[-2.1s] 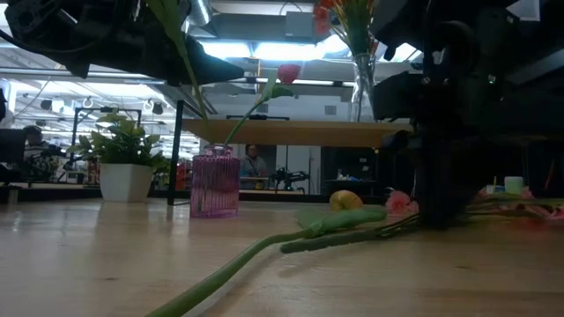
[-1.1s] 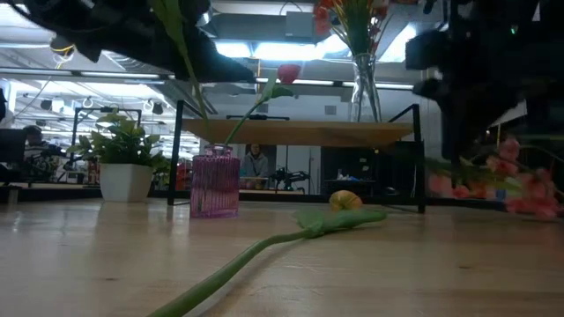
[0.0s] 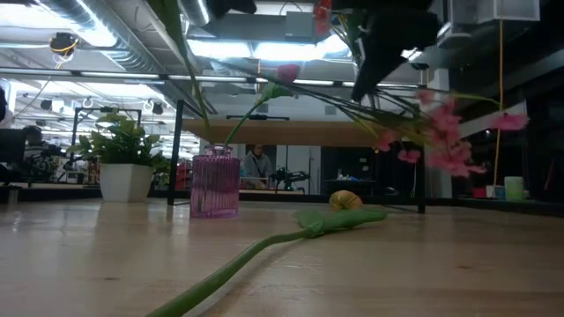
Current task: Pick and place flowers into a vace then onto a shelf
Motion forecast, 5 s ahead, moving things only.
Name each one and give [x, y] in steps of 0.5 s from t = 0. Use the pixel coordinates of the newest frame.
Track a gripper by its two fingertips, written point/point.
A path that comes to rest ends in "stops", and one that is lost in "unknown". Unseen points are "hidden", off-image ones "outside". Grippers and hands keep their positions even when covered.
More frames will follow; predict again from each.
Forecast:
pink blossom spray: [386, 114] [367, 105] [367, 105] [362, 103] [351, 98] [339, 90] [337, 89] [335, 88] [333, 87] [335, 83] [338, 74]
robot's left gripper: [256, 11]/[256, 11] [263, 28]/[262, 28] [272, 29]/[269, 21] [278, 39]/[277, 27] [280, 64]/[279, 58] [279, 64]/[278, 58] [278, 52]/[276, 46] [277, 42]/[273, 32] [275, 59]/[271, 52] [272, 64]/[271, 58] [265, 75]/[264, 71]
robot's right gripper: [356, 104]/[356, 104] [339, 93]/[339, 93] [340, 94]/[340, 94] [338, 93]/[338, 93] [325, 85]/[325, 85] [312, 71]/[312, 71] [309, 68]/[309, 68] [310, 69]/[310, 69] [309, 68]/[309, 68] [306, 66]/[306, 66] [306, 66]/[306, 66]

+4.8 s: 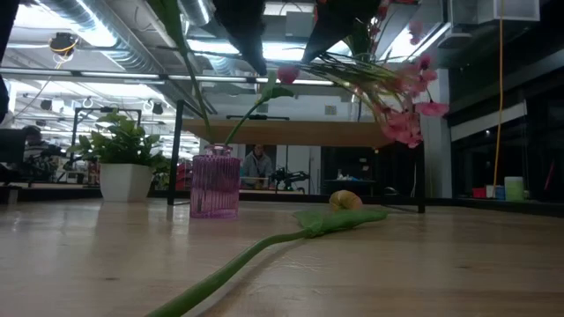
pink blossom spray: [336, 77] [341, 70] [339, 59] [326, 32] [295, 3] [229, 10] [202, 16] [196, 28] [201, 36] [215, 33] [231, 28]
robot's left gripper: [265, 74]/[264, 70] [265, 74]/[264, 72] [264, 71]/[264, 71] [259, 44]/[259, 44] [246, 10]/[246, 10] outside outside outside [220, 1]/[220, 1] [236, 15]/[236, 15] [256, 31]/[256, 31]
robot's right gripper: [306, 66]/[306, 65] [306, 66]/[306, 65] [299, 46]/[300, 43] outside outside outside [420, 11]/[420, 12] [410, 58]/[410, 58] [396, 81]/[396, 81] stops

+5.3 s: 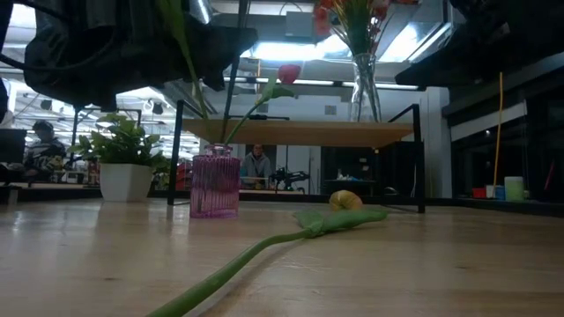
pink blossom spray: [241, 25] [250, 33] [259, 42] [265, 46] [269, 53] [271, 60] [269, 59] [267, 60] [266, 63] [262, 60] [259, 55]
small deep pink tulip: [247, 119] [243, 119] [239, 120] [229, 121] [226, 121] [224, 120] stops
tall leafy flower stem: [191, 69] [195, 69] [199, 69] [201, 69] [205, 69] [209, 69] stops
robot's left gripper: [257, 34]/[257, 34] [260, 55]/[260, 55] [262, 79]/[262, 78] [262, 91]/[262, 91] [261, 104]/[261, 104] [261, 107]/[261, 107] [261, 105]/[261, 104] [261, 102]/[261, 98] [262, 96]/[262, 92] [262, 85]/[263, 81] [262, 83]/[262, 83]

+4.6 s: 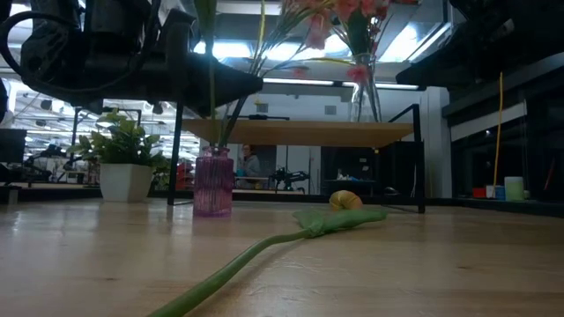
pink blossom spray: [261, 59] [259, 55] [244, 62] [245, 64] [244, 64] [241, 62] [240, 62] [240, 63] stops
purple ribbed glass vase: [213, 183] [215, 182] [197, 182] stops
tall leafy flower stem: [211, 69] [209, 68] [189, 68] stops
robot's left gripper: [262, 85]/[262, 82] [261, 81]/[261, 81] [245, 89]/[245, 88] [245, 92]/[245, 92] [245, 92]/[245, 92] [244, 95]/[245, 91] [226, 90]/[224, 82] [203, 62]/[200, 52] outside outside outside

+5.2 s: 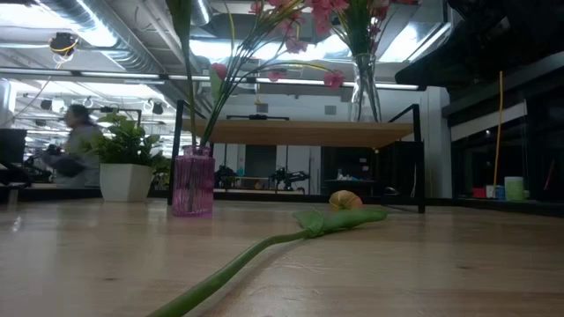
pink blossom spray: [237, 67] [237, 68] [235, 69] [233, 72] [231, 74] [230, 76] [229, 78] [228, 83] stops
robot's left gripper: outside outside outside [291, 29]/[299, 19] [286, 142]/[320, 127] [271, 210]/[305, 206] [249, 245]/[282, 248] [229, 262]/[230, 263] [197, 264]/[197, 264] [200, 247]/[207, 254] [242, 234]/[261, 239]
robot's right gripper: [397, 81]/[396, 81] [397, 82]/[397, 83] [402, 97]/[401, 97] stops

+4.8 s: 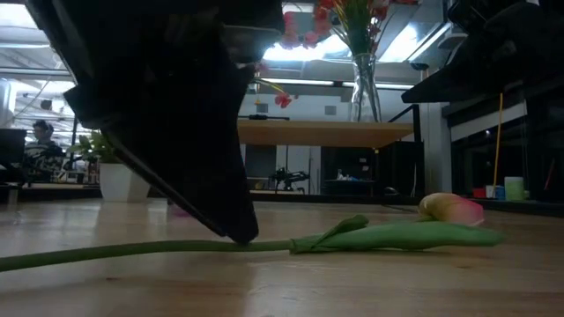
yellow-pink tulip: [282, 245] [284, 243] [284, 243] [262, 201] [245, 168] hidden hidden hidden [34, 13] [72, 16] [136, 20]
robot's left gripper: [234, 226]/[252, 232] [258, 242]/[277, 246] [217, 272]/[224, 279] [156, 286]/[156, 286] [167, 153]/[167, 153] outside outside outside outside outside outside
robot's right gripper: [404, 101]/[403, 102] [404, 101]/[403, 102] [403, 101]/[403, 102] [404, 101]/[403, 102] [404, 101]/[403, 102] [403, 101]/[403, 102] [404, 101]/[403, 102] [403, 101]/[403, 102] [403, 101]/[403, 102] [396, 104]/[395, 104] [389, 105]/[389, 105]

